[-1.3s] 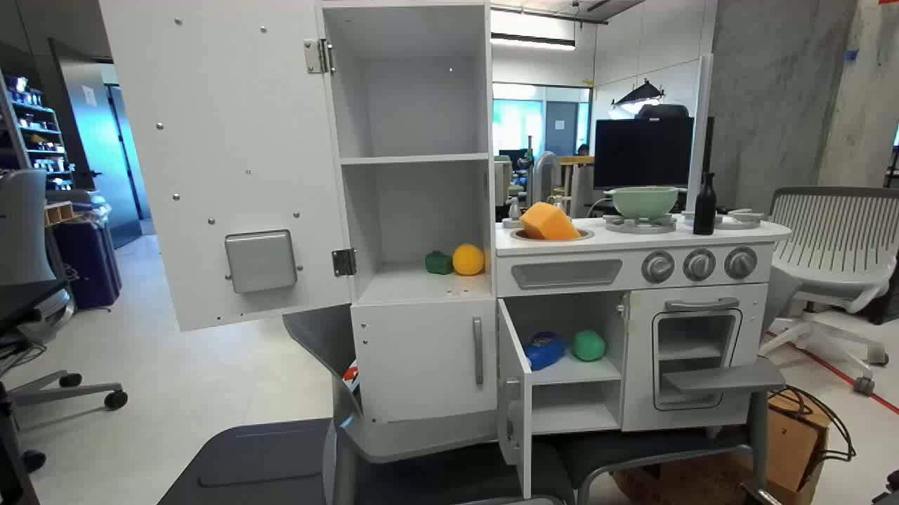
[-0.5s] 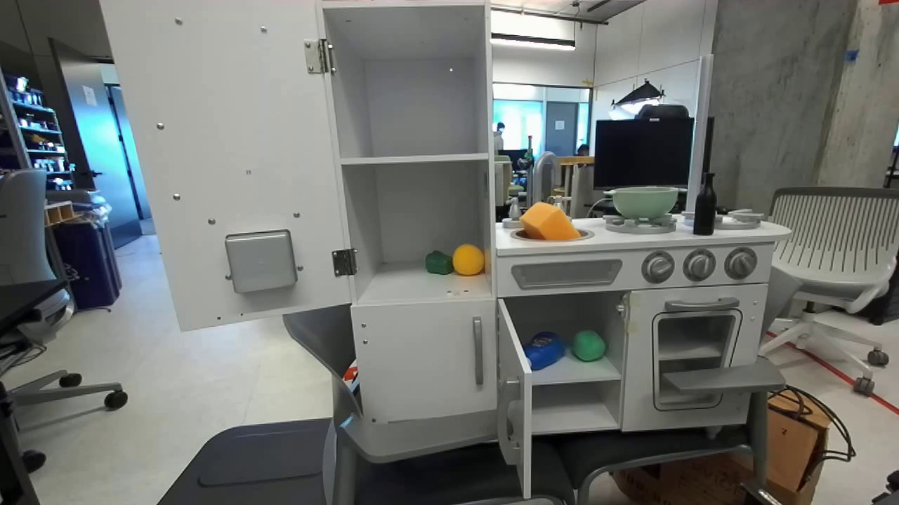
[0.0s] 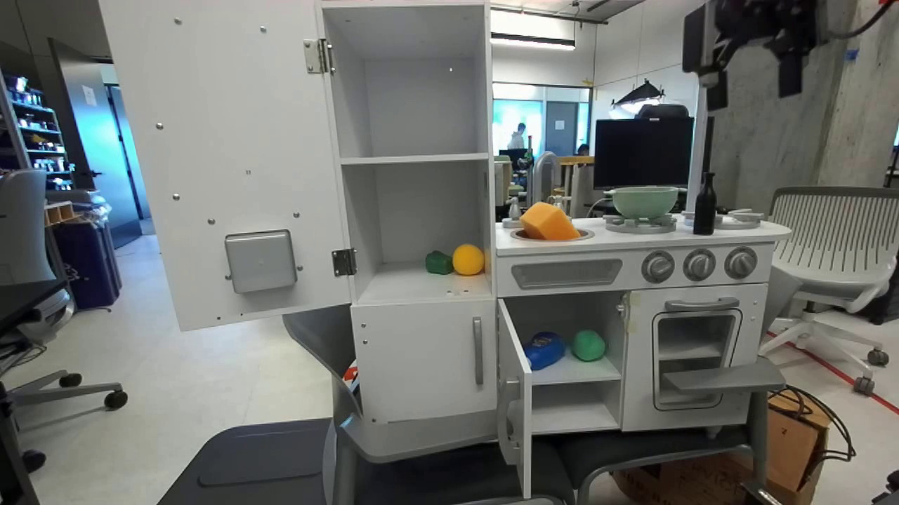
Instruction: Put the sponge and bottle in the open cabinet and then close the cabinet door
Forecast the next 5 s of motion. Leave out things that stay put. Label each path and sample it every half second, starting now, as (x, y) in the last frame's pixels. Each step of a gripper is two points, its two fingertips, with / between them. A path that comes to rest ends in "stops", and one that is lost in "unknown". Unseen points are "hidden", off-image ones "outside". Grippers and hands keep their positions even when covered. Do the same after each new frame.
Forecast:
gripper: (788, 95)/(721, 110) (676, 160)/(627, 177) (606, 191)/(565, 210) (586, 208)/(548, 226) (569, 197)/(532, 213) (573, 204)/(536, 217) (568, 220)/(533, 228) (565, 233)/(531, 238) (561, 236)/(536, 240) (561, 242)/(555, 243) (563, 227)/(563, 227)

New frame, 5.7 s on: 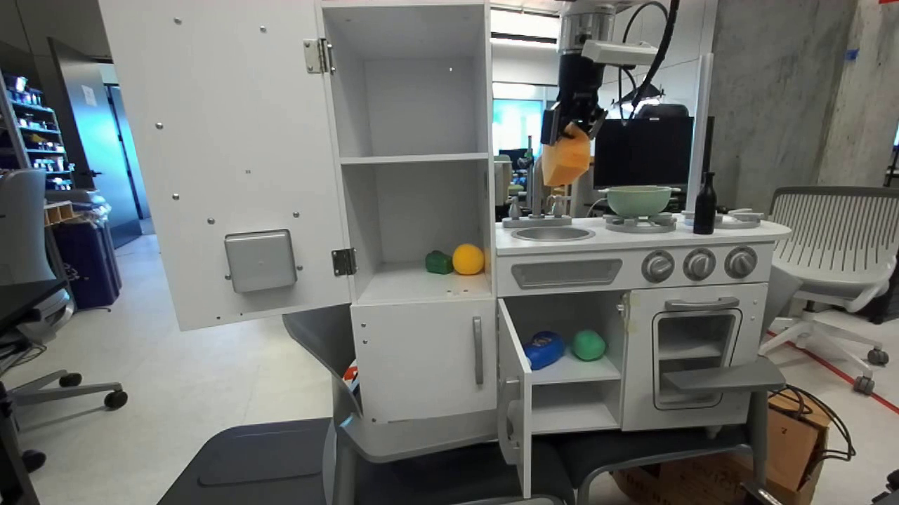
orange sponge: (565, 157) (557, 157) (568, 158) (620, 136) (652, 111) (696, 93) (740, 75) (828, 81) (887, 180) (855, 310) (717, 327)
gripper: (573, 162)/(573, 162) (566, 163)/(566, 163) (579, 166)/(579, 166) (640, 139)/(640, 139) (665, 115)/(665, 115) (693, 97)/(693, 97) (745, 78)/(745, 78) (861, 58)/(861, 58) outside outside (719, 321)/(719, 321)

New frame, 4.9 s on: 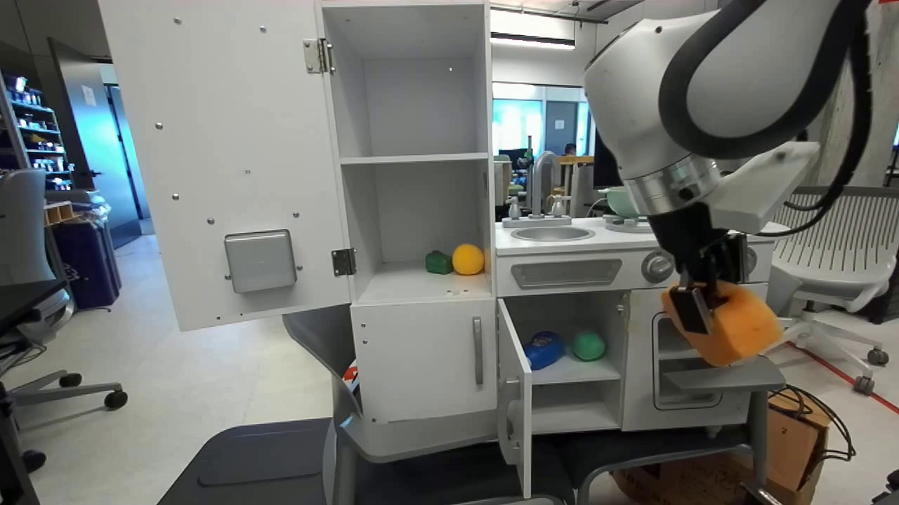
orange sponge: (726, 323) (660, 356) (634, 365) (606, 350) (594, 352) (589, 352) (587, 350) (580, 345) stops
gripper: (735, 320)/(735, 320) (659, 345)/(659, 345) (636, 352)/(636, 352) (608, 335)/(608, 335) (595, 344)/(595, 344) (590, 341)/(590, 341) (594, 332)/(579, 350) (591, 324)/(563, 359) (586, 309)/(565, 349) (643, 229)/(640, 261) (736, 125)/(730, 146)

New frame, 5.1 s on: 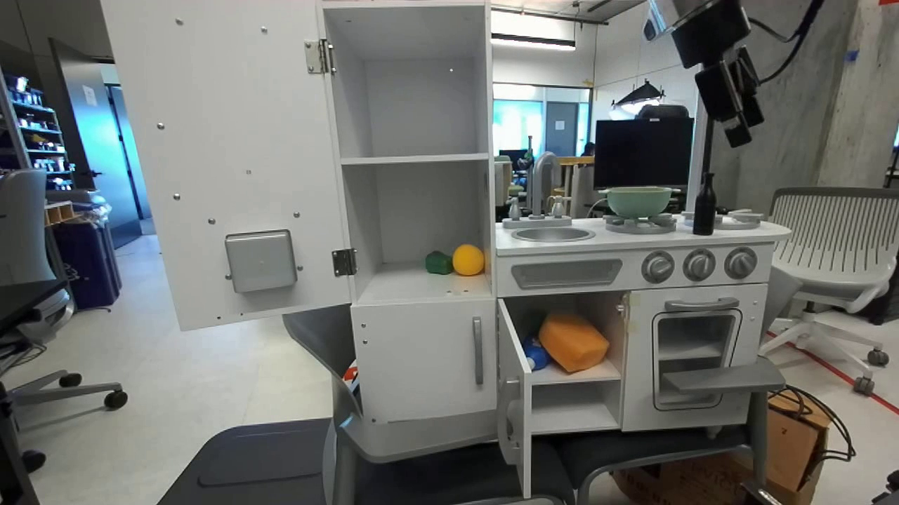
dark bottle: (705, 206) (705, 206) (705, 206) (705, 206) (705, 206) (705, 206) (705, 206) (705, 206) (703, 208) (698, 210) (687, 213)
gripper: (756, 122)/(744, 142) (784, 180)/(749, 203) (785, 200)/(732, 220) (752, 188)/(699, 208) (713, 205)/(664, 224) (730, 205)/(679, 225) (735, 198)/(684, 218) (727, 199)/(678, 219) (718, 206)/(683, 219) (710, 212)/(692, 220) (695, 216)/(679, 224)

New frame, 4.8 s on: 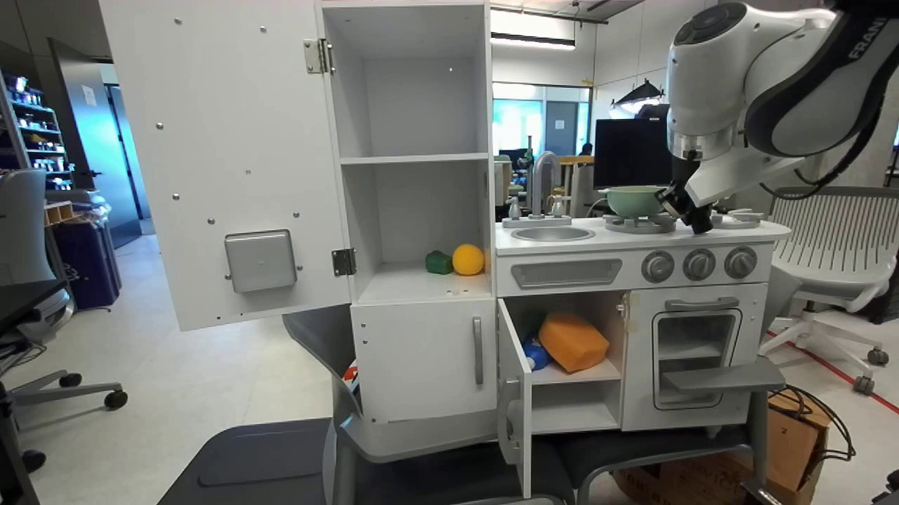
dark bottle: (694, 210) (679, 219) (680, 241) (671, 279) (646, 348) (605, 363) (589, 351) (583, 356) (576, 357) (573, 353) (569, 349)
gripper: (704, 213)/(687, 220) (685, 222)/(670, 231) (679, 246)/(670, 257) (669, 283)/(663, 296) (648, 349)/(641, 363) (607, 367)/(598, 382) (598, 336)/(586, 350) (604, 352)/(591, 365) (587, 345)/(574, 356) (577, 330)/(565, 341) (574, 325)/(563, 336)

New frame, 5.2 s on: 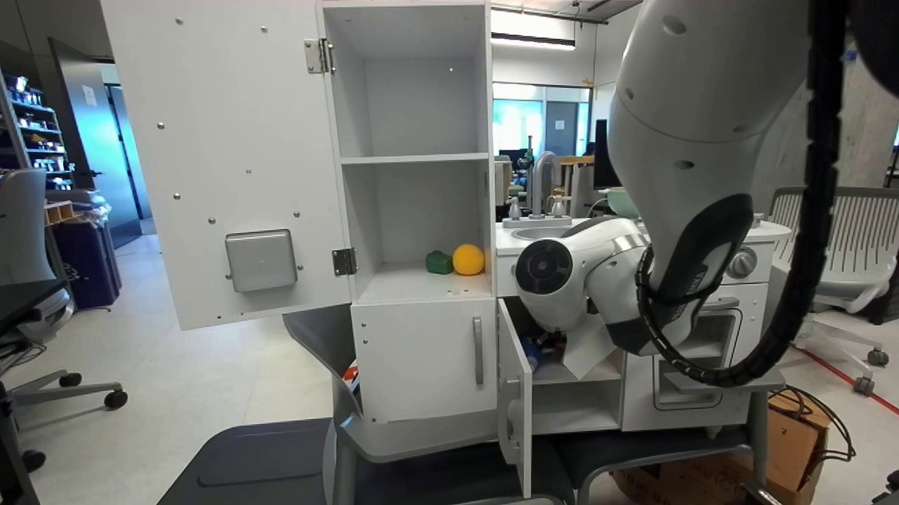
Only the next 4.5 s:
gripper: (575, 322)/(559, 337) (581, 319)/(551, 348) (581, 321)/(550, 350) (576, 329)/(550, 363) (579, 326)/(555, 362) (599, 272)/(588, 307) (583, 237)/(576, 261) (502, 279)/(484, 310) (487, 343)/(467, 380) (508, 352)/(489, 388)

